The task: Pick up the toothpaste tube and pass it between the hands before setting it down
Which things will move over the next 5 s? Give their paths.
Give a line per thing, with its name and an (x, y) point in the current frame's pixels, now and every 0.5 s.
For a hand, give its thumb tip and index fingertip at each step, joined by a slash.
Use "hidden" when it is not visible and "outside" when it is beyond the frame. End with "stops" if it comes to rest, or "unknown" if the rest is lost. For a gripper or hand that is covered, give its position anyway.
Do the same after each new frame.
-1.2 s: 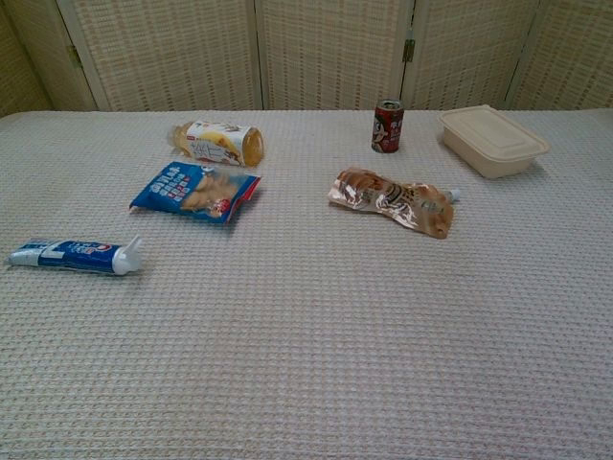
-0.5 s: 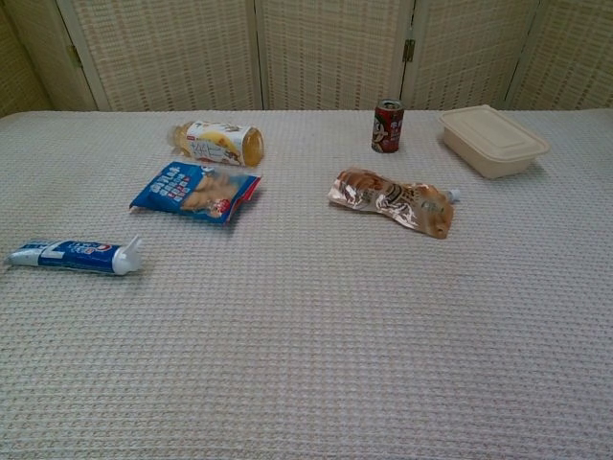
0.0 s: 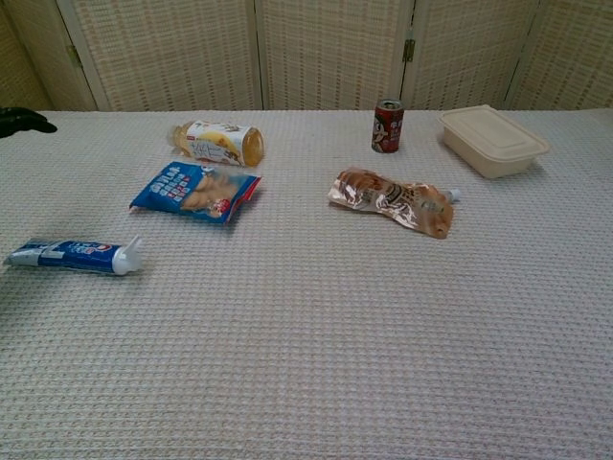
blue and white toothpaste tube: (76, 256) (76, 256) (76, 256) (75, 256) (77, 252) (113, 228) (190, 205) (263, 203) (289, 203) (281, 195) (284, 169)
left robot hand: (0, 213)/(57, 129) (39, 257)/(86, 192) (53, 271)/(87, 229) (60, 269)/(85, 240) (68, 264)/(84, 240) (102, 242)/(115, 216) (172, 222)/(187, 193) (241, 221)/(256, 190) (266, 222)/(280, 190) (259, 214)/(270, 183) (261, 194)/(270, 160)
right robot hand: outside outside outside outside outside outside (556, 145)/(512, 50) (448, 189)/(370, 122) (410, 205)/(337, 146) (437, 208)/(369, 154) (420, 178)/(365, 94)

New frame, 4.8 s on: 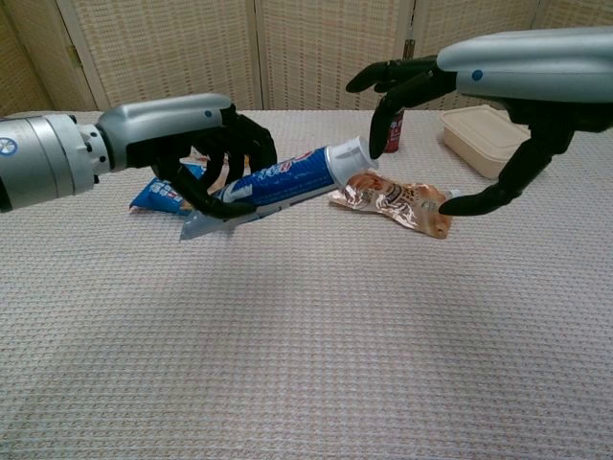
blue and white toothpaste tube: (279, 187) (291, 143) (329, 131) (336, 120) (336, 111) (335, 109) (331, 105) (314, 139) (287, 209) (252, 250) (255, 252)
left robot hand: (256, 207)/(266, 175) (269, 175)/(276, 137) (310, 173)/(312, 127) (320, 163)/(320, 114) (324, 155)/(323, 106) (324, 153)/(322, 103) (324, 148)/(319, 98) (302, 172)/(303, 126) (273, 227)/(281, 195) (235, 246)/(266, 211) (165, 192)/(205, 120)
right robot hand: (439, 210)/(374, 157) (393, 131)/(350, 0) (319, 63)/(340, 0) (315, 78)/(327, 2) (304, 84)/(303, 5) (296, 74)/(299, 4) (292, 59)/(295, 2) (355, 3)/(364, 0) outside (512, 20)/(536, 0) outside

